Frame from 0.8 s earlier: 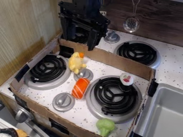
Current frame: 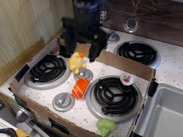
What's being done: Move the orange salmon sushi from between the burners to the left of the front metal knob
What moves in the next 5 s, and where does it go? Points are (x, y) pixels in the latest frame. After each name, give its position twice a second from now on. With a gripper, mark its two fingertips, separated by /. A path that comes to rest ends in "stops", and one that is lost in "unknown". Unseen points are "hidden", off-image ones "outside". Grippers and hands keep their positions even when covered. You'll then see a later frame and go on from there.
orange salmon sushi: (81, 88) (81, 88) (81, 88) (81, 88) (83, 86) (78, 85) (68, 73) (58, 60) (51, 68) (45, 81) (42, 91)
black robot gripper: (69, 54)/(91, 62) (71, 72)/(91, 77) (74, 82)/(94, 86) (75, 84)/(95, 90) (77, 82)/(92, 88) (74, 81)/(88, 88) (64, 68)/(79, 75) (54, 56)/(71, 63) (47, 64)/(64, 70) (40, 77)/(57, 83) (36, 88)/(53, 94)

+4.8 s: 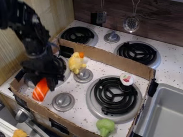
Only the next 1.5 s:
orange salmon sushi: (41, 89) (43, 94) (44, 96) (44, 97)
black robot gripper: (36, 85)/(52, 91) (36, 93)/(54, 98) (35, 92)/(55, 97) (35, 82)/(57, 87)

